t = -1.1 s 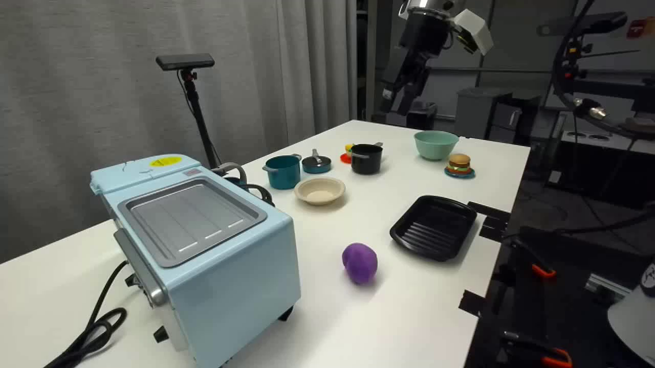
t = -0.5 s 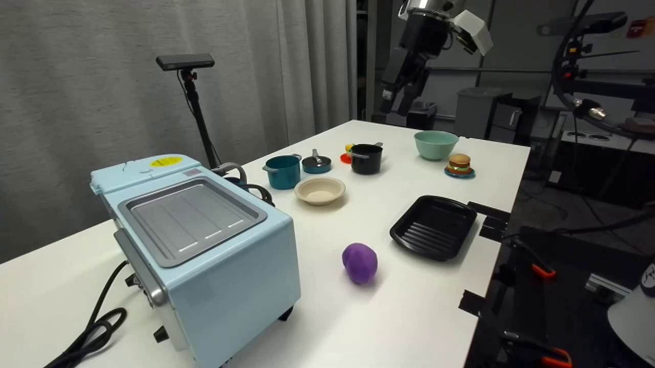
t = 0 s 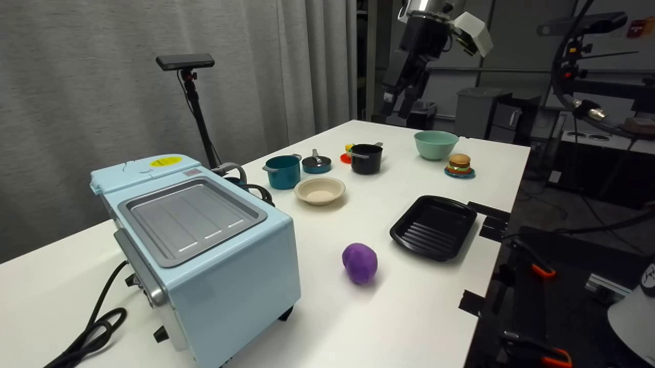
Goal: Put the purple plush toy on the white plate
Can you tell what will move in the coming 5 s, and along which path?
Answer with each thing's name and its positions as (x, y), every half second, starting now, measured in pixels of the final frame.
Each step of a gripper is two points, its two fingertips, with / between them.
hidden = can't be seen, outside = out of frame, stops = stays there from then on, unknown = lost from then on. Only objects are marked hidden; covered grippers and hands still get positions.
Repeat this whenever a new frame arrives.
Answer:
purple plush toy: (359, 263) (359, 263) (359, 263) (359, 263) (359, 263) (359, 263) (359, 263) (359, 263) (356, 262) (350, 261) (325, 245)
gripper: (402, 117)/(386, 115) (360, 115)/(338, 110) (330, 119)/(303, 116) (362, 142)/(340, 143) (404, 191)/(390, 196) (418, 229)/(409, 242) (415, 233)/(406, 247) (392, 246)/(380, 257) (367, 257)/(356, 269) (352, 252)/(345, 260) (326, 241)/(323, 243)

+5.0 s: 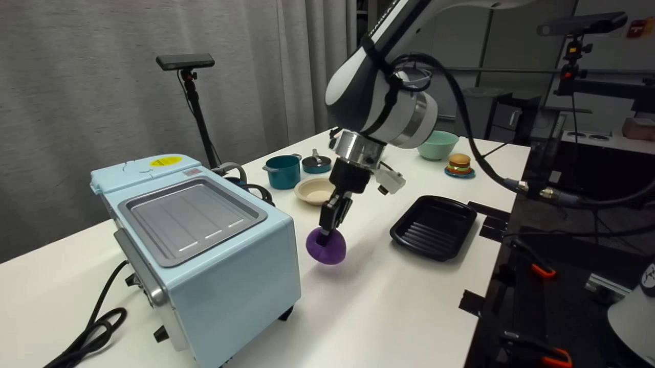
purple plush toy: (325, 245) (300, 207) (303, 166) (321, 156) (332, 174) (328, 181) (324, 189) stops
gripper: (326, 241)/(323, 243) (299, 203)/(296, 205) (303, 162)/(301, 165) (320, 150)/(319, 154) (331, 169)/(329, 173) (331, 181)/(329, 185) (324, 178)/(318, 190) (312, 164)/(304, 182) (307, 143)/(298, 161) (312, 139)/(303, 157) (312, 139)/(303, 158)

